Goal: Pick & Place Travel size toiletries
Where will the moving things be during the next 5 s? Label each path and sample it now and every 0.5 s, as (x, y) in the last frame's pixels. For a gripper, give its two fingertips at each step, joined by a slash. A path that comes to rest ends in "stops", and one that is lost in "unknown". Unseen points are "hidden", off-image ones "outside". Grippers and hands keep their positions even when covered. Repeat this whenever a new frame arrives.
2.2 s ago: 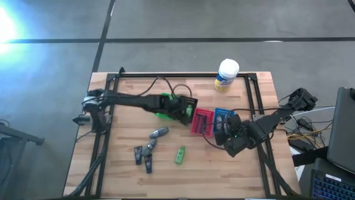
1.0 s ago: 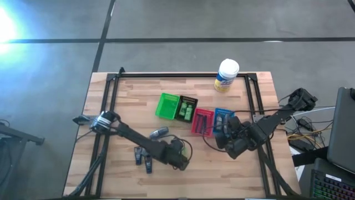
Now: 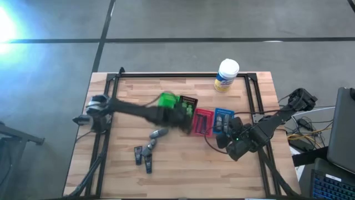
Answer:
small green bottle: (181, 122) (186, 108) stops
robot's left gripper: (183, 117)/(186, 119) (183, 103)/(189, 106) (172, 120)/(177, 128) (147, 138)/(152, 147) (147, 142)/(153, 151) (148, 141)/(153, 149) (147, 145)/(153, 152) (148, 147)/(154, 154) (149, 147)/(155, 155) (152, 144)/(157, 151) (150, 146)/(155, 152)

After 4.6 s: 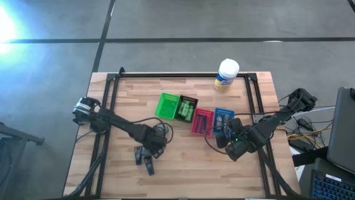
small gray bottle: (149, 147) (149, 147) (151, 147) (167, 136) (181, 119) (189, 121) (193, 122) stops
robot's left gripper: (151, 144)/(157, 151) (150, 146)/(155, 152) (154, 148)/(158, 153) (169, 135)/(173, 140) (182, 115)/(183, 119) (189, 116)/(188, 120) (194, 116)/(193, 121) stops
robot's right gripper: (220, 135)/(231, 132) (220, 135)/(231, 132) (220, 135)/(231, 132) (210, 144)/(220, 139) (198, 144)/(205, 136) (193, 136)/(198, 126) (192, 136)/(196, 126) (190, 133)/(194, 125) stops

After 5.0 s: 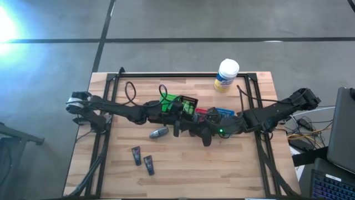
small gray bottle: (195, 121) (202, 122) (221, 120) (224, 122) (224, 122) (224, 122) (224, 123) (224, 123) (224, 123) hidden hidden
small gray bottle: (159, 133) (159, 133) (159, 133) (159, 133) (159, 133) (159, 133) (159, 133) (161, 133) (171, 131) (185, 129) (194, 130)
robot's left gripper: (196, 115)/(195, 120) (192, 114)/(192, 122) (170, 115)/(172, 123) (159, 117)/(162, 126) (154, 120)/(158, 128) (158, 127)/(161, 136) (160, 129)/(163, 138) (164, 131)/(165, 137) (174, 127)/(175, 134) (190, 124)/(190, 132) (198, 126)/(198, 135)
robot's right gripper: (190, 131)/(193, 127) (196, 133)/(199, 129) (216, 129)/(221, 127) (220, 129)/(226, 129) (221, 126)/(228, 127) (223, 124)/(234, 123) (224, 124)/(235, 122) (219, 130)/(229, 126) (206, 136)/(214, 132) (195, 135)/(201, 133) (195, 133)/(202, 132)

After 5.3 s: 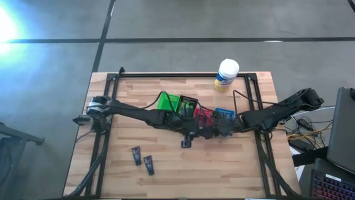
small gray bottle: (199, 131) (199, 131) (199, 131) (199, 130) (201, 130) (204, 130) (216, 127) (228, 122) (226, 123) stops
robot's left gripper: (199, 126)/(199, 135) (199, 126)/(199, 135) (199, 126)/(199, 134) (199, 124)/(199, 133) (198, 125)/(198, 133) (195, 125)/(195, 136) (181, 121)/(181, 133) (168, 124)/(170, 135) (157, 126)/(159, 135) (154, 130)/(157, 139) (153, 135)/(155, 144)
robot's right gripper: (196, 132)/(203, 131) (195, 131)/(202, 129) (196, 132)/(200, 131) (196, 132)/(202, 132) (196, 132)/(200, 132) (197, 133)/(200, 132) (216, 128)/(221, 128) (229, 121)/(235, 121) (228, 121)/(235, 121) (225, 122)/(234, 122) (223, 126)/(235, 124)

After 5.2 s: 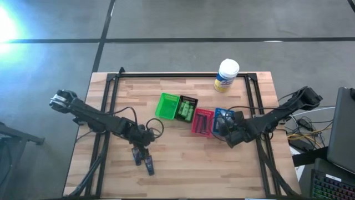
dark blue tube: (136, 156) (136, 156) (136, 156) hidden hidden hidden hidden (165, 104) (166, 106) stops
robot's left gripper: (150, 145)/(150, 155) (146, 149)/(146, 159) (142, 153)/(138, 164) (143, 156)/(135, 163) (143, 157)/(136, 162) (143, 158)/(140, 162) (150, 143)/(148, 147) (163, 102)/(165, 103) (167, 103)/(170, 104) (167, 114)/(168, 120) (154, 153)/(148, 161)

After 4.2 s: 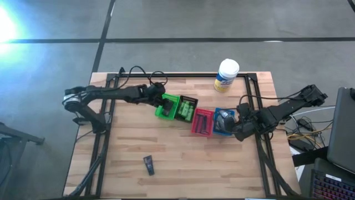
dark blue tube: (149, 165) (149, 165) (149, 165) hidden hidden hidden (161, 114) (164, 102) (166, 106) stops
robot's left gripper: (166, 101)/(171, 103) (160, 133)/(157, 141) (154, 158)/(147, 165) (157, 167)/(149, 172) (156, 168)/(150, 173) (154, 158)/(152, 162) (161, 112)/(164, 115) (166, 97)/(168, 98) (167, 99)/(171, 100) (168, 98)/(173, 102) (158, 100)/(160, 104)

